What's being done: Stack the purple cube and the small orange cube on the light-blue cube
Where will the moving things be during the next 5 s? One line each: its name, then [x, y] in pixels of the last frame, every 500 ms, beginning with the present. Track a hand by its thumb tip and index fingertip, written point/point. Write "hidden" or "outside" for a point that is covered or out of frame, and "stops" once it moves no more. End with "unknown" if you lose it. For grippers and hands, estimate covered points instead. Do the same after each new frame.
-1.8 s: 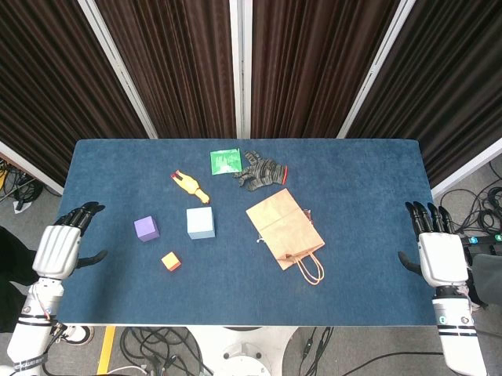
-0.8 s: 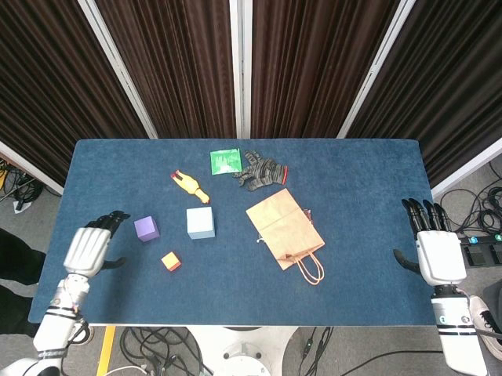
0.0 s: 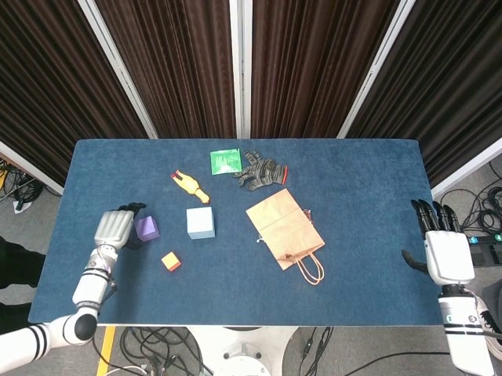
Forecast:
purple cube: [147, 229] [147, 229] [148, 227] [146, 224] [161, 215] [185, 212] [197, 216] stops
left robot hand: [143, 244]/[146, 205] [143, 242]/[145, 207] [145, 240]/[146, 208] [146, 236]/[144, 207] [159, 227]/[159, 199] [182, 225]/[187, 196] [193, 228]/[201, 199] [195, 228]/[204, 200] [195, 226]/[204, 198] [194, 227]/[203, 199] [192, 229]/[205, 196]
right robot hand: [403, 251]/[413, 201] [403, 251]/[413, 201] [405, 251]/[414, 201] [406, 251]/[416, 201] [406, 249]/[418, 200] [409, 247]/[422, 198] stops

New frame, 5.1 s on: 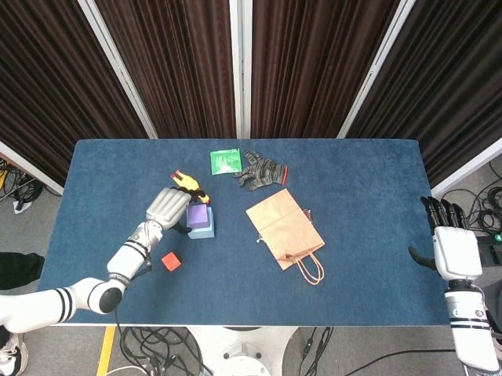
small orange cube: [171, 262] [171, 262] [171, 262] [171, 262] [171, 262] [171, 262] [171, 262] [171, 262] [171, 262] [165, 258] [138, 237]
left robot hand: [191, 230]/[206, 195] [160, 232]/[171, 185] [136, 265]/[134, 215] [157, 275]/[154, 230] [168, 275]/[165, 233] [171, 273]/[167, 232] [173, 273]/[169, 232] [174, 273]/[170, 233] [175, 271]/[171, 237] [169, 266]/[164, 237] [143, 244]/[137, 215]
right robot hand: [409, 248]/[422, 197] [412, 245]/[425, 195] [411, 245]/[424, 196] [413, 245]/[427, 196] [414, 244]/[429, 195] [416, 244]/[431, 195] stops

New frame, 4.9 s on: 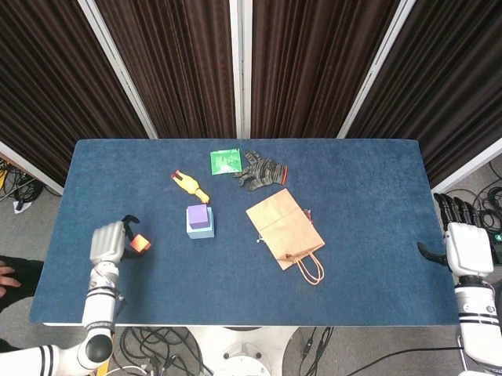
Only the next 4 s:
small orange cube: [140, 244] [129, 210] [153, 213] [180, 212] [189, 211] [196, 211] stops
left robot hand: [146, 251]/[139, 222] [133, 217]/[129, 186] [155, 222]/[164, 191] [181, 221]/[191, 192] [190, 219]/[203, 191] [197, 219]/[209, 192] [198, 219]/[210, 193] [194, 218]/[208, 186] [184, 214]/[202, 169]
right robot hand: [418, 243]/[435, 193] [414, 246]/[428, 197] [412, 249]/[423, 199] [410, 248]/[421, 199] [411, 248]/[422, 198] [412, 246]/[423, 197] [413, 246]/[425, 197] stops

